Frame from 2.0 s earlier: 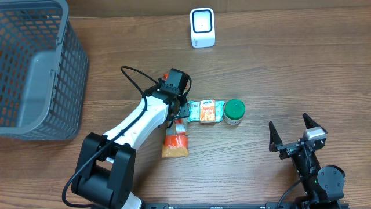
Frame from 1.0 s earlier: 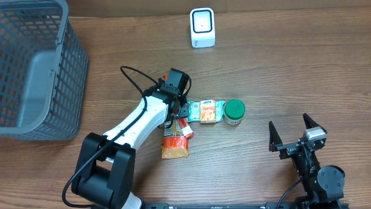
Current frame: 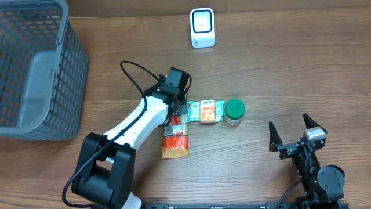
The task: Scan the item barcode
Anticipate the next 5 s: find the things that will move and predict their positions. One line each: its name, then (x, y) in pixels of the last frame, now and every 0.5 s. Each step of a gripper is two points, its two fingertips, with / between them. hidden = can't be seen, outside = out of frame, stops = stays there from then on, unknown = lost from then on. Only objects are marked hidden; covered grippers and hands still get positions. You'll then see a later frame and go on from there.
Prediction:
robot's left gripper: (170, 108)/(174, 107) (169, 106)/(175, 105) (168, 109)/(175, 108) (172, 107)/(176, 107) (166, 109)/(180, 109) (147, 95)/(165, 92) (112, 104)/(138, 94) stops
robot's right gripper: (271, 123)/(303, 114) (271, 123)/(303, 114) (271, 123)/(303, 114) (271, 123)/(303, 114) (271, 123)/(303, 114) (271, 123)/(303, 114) (271, 123)/(303, 114) (271, 123)/(303, 114) (265, 127)/(294, 115) (283, 124)/(314, 117) (282, 96)/(315, 102)

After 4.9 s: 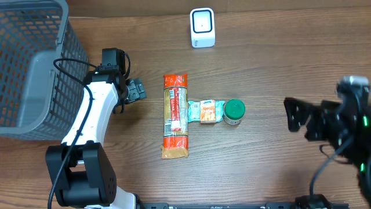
jar with green lid: (234, 112) (234, 112) (234, 112) (234, 112) (234, 112) (234, 112) (234, 112) (235, 112) (237, 112) (240, 112) (241, 113)
robot's right gripper: (286, 100)/(320, 101) (260, 92)/(281, 101) (224, 108)/(250, 113) (220, 107)/(247, 111) (223, 108)/(249, 111) (226, 111)/(247, 113) (223, 110)/(251, 110) (223, 111)/(249, 111) (229, 114)/(250, 114) (232, 111)/(253, 109) (226, 108)/(253, 111)

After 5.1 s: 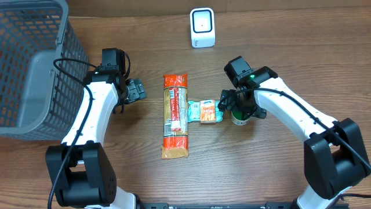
robot's right gripper: (226, 109)/(253, 113) (231, 110)/(251, 113) (231, 108)/(249, 105) (231, 111)/(259, 106) (229, 101)/(259, 101) (233, 98)/(260, 104) (230, 102)/(258, 109) (230, 105)/(255, 111) (229, 104)/(253, 110) (231, 107)/(252, 113) (234, 109)/(251, 113)

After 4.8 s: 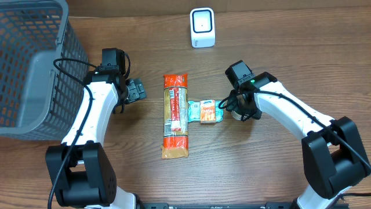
jar with green lid: (241, 108) hidden hidden hidden hidden hidden (196, 5) (200, 3) (203, 3) stops
robot's right gripper: (234, 108)/(251, 112) (237, 110)/(255, 113) (232, 100)/(251, 99) (222, 64)/(243, 62) (203, 42)/(222, 41) (189, 22)/(207, 20) outside (195, 4)/(211, 4) (196, 6)/(212, 6) (197, 5)/(212, 8) (197, 6)/(212, 9)

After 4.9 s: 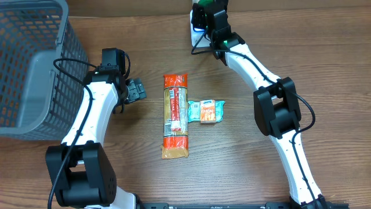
jar with green lid: (203, 3) hidden hidden hidden (296, 98) (295, 100) hidden (295, 100) stops
robot's right gripper: (197, 6)/(212, 9) (197, 6)/(212, 9) (225, 5)/(244, 8) (278, 76)/(298, 79) (286, 98)/(306, 103) (286, 95)/(313, 102) (243, 89)/(264, 90) (222, 110)/(231, 109) (214, 113)/(220, 113) (218, 117)/(224, 116) (222, 115)/(227, 115)

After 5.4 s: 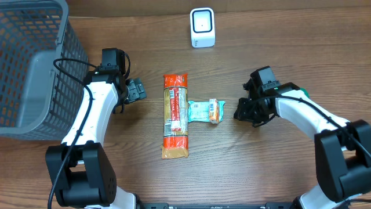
red and white stick sachet: (175, 109) (175, 109) (175, 109) (175, 109) (175, 109) (175, 109) (175, 109) (177, 108) (184, 103) (183, 90) (184, 75)
robot's right gripper: (235, 117)/(241, 118) (239, 123)/(247, 123) (219, 108)/(231, 106) (183, 111)/(195, 105) (171, 125)/(182, 120) (169, 123)/(179, 118) (174, 124)/(181, 121) (180, 122)/(180, 122) (189, 116)/(189, 116) (190, 106)/(190, 106) (194, 83)/(194, 83)

